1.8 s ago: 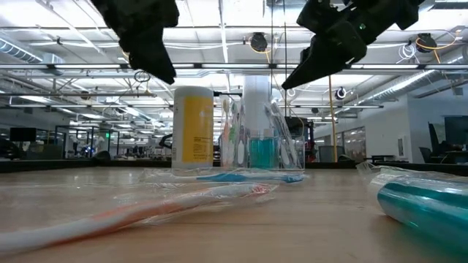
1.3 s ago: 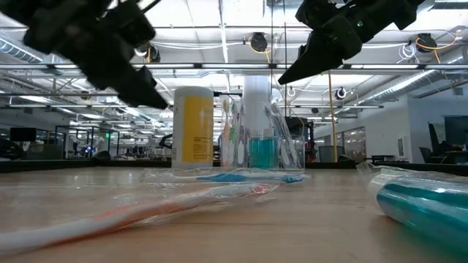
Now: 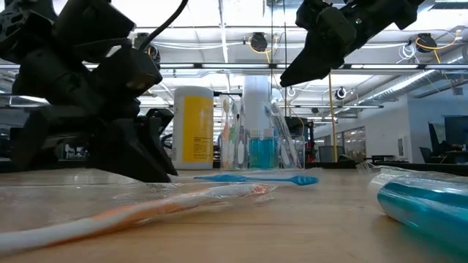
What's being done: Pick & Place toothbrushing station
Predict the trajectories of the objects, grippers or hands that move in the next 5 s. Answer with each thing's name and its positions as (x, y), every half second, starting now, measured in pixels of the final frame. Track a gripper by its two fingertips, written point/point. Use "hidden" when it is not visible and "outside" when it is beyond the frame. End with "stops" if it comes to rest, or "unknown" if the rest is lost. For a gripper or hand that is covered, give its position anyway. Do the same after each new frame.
wrapped blue toothbrush: (237, 178) (230, 128) (224, 97) (221, 102) (227, 114) (234, 125) (237, 131) stops
robot's left gripper: (170, 186)/(164, 190) (197, 129)/(196, 130) (198, 67)/(198, 68) (192, 83)/(191, 83) (210, 97)/(207, 98) (234, 81)/(232, 83) (216, 76)/(216, 78) (179, 77)/(180, 77) (187, 88)/(186, 87) (200, 67)/(199, 66) (204, 60)/(203, 59)
robot's right gripper: (282, 79)/(282, 84) (282, 79)/(282, 84) (304, 100)/(301, 103) (309, 105)/(304, 106) (309, 105)/(302, 105) (307, 103)/(300, 102) (287, 83)/(283, 84) (266, 59)/(265, 61) (269, 57)/(266, 60) (255, 12)/(245, 15) (233, 16)/(228, 21)

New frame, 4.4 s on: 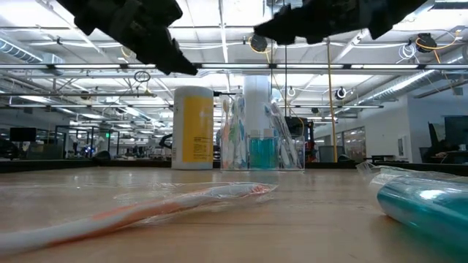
small teal mouthwash bottle: (427, 207) (427, 207) (427, 207) (427, 207) (427, 207) (425, 210) (397, 220) (373, 225) (348, 197) (313, 150) (284, 113)
robot's left gripper: (196, 73)/(195, 72) (205, 59)/(204, 58) (208, 43)/(207, 41) (210, 33)/(209, 31) (208, 30)/(207, 27) (205, 26)/(204, 23) stops
robot's right gripper: (267, 24)/(256, 28) (230, 20)/(227, 20) outside (435, 50)/(338, 90) outside/(346, 182) outside/(364, 188) (422, 166)/(368, 175) (408, 177)/(357, 188) (412, 214)/(354, 217) (374, 171)/(344, 176) (302, 96)/(295, 90)

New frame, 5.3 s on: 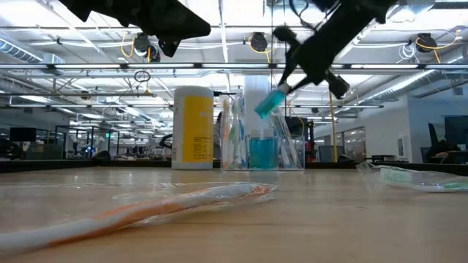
small teal mouthwash bottle: (272, 102) (263, 110) (263, 113) (261, 126) (260, 139) (258, 150) stops
wrapped green toothbrush: (431, 180) (431, 180) (431, 180) (431, 180) (431, 180) (431, 180) (432, 181) (429, 181) (391, 161) (314, 88) (287, 92)
robot's left gripper: (209, 30)/(209, 28) (209, 32)/(208, 29) (209, 32)/(208, 30) (209, 33)/(209, 31) (209, 34)/(209, 31) (209, 34)/(209, 31) (216, 16)/(215, 13) stops
robot's right gripper: (286, 92)/(281, 86) (275, 99)/(270, 93) (276, 105)/(270, 100) (282, 121)/(275, 116) (277, 124)/(267, 115) (274, 118)/(267, 108) (419, 112)/(394, 126) (438, 187)/(411, 187) (383, 179)/(381, 179) (288, 53)/(288, 53) (276, 73)/(276, 73)

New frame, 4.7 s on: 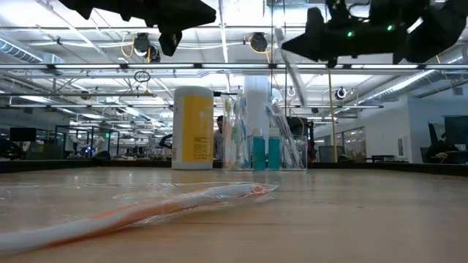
wrapped green toothbrush: (291, 66) (285, 110) (289, 129) (291, 133) stops
robot's left gripper: (215, 17)/(215, 14) (216, 17)/(215, 14) (214, 22)/(214, 19) (214, 23)/(213, 20) (212, 20)/(212, 16) (202, 7)/(201, 2) (28, 97)/(29, 92) outside outside outside outside
robot's right gripper: (282, 46)/(282, 46) (275, 89)/(275, 89) (282, 113)/(282, 113) (289, 122)/(289, 122) (286, 115)/(292, 113) (287, 72)/(292, 73) (286, 60)/(290, 61) (285, 55)/(289, 56) (285, 50)/(288, 52) stops

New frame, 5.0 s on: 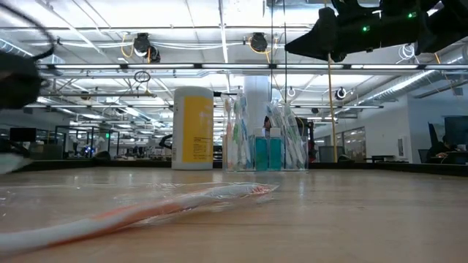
wrapped green toothbrush: (6, 164) (144, 81) (214, 78) (234, 121) (235, 130) stops
robot's left gripper: outside (165, 35)/(166, 34) (227, 43)/(228, 42) (235, 111)/(237, 111) (229, 112)/(237, 111) (223, 92)/(231, 82) (197, 67)/(191, 46) (186, 56)/(174, 36) (196, 64)/(188, 46) (203, 69)/(199, 52) (203, 68)/(198, 53)
robot's right gripper: (285, 47)/(288, 49) (285, 47)/(288, 50) (285, 47)/(288, 50) (285, 47)/(288, 50) (285, 47)/(288, 50) (285, 49)/(288, 52) (282, 48)/(284, 52) outside outside outside outside

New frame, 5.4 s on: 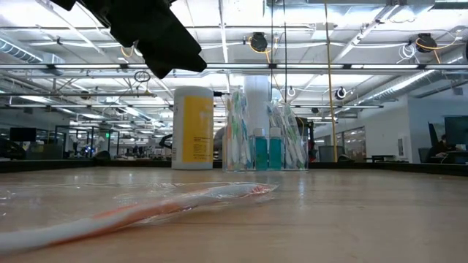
wrapped red-and-white toothbrush: hidden hidden hidden (423, 83) (304, 87) (297, 107) (292, 123) (292, 129) stops
robot's left gripper: (204, 68)/(197, 54) (204, 67)/(199, 52) (204, 67)/(200, 51) (205, 67)/(201, 51) (209, 61)/(205, 45) (218, 50)/(213, 34) (221, 50)/(217, 33) (220, 50)/(219, 30) (198, 20)/outside (87, 167)/(42, 133) (27, 219)/outside
robot's right gripper: outside outside outside (383, 67)/(383, 75) (309, 67)/(311, 69) (300, 60)/(301, 61) (292, 98)/(293, 98) (290, 111)/(293, 112) (289, 91)/(295, 96) (289, 93)/(295, 100) (290, 96)/(296, 103)

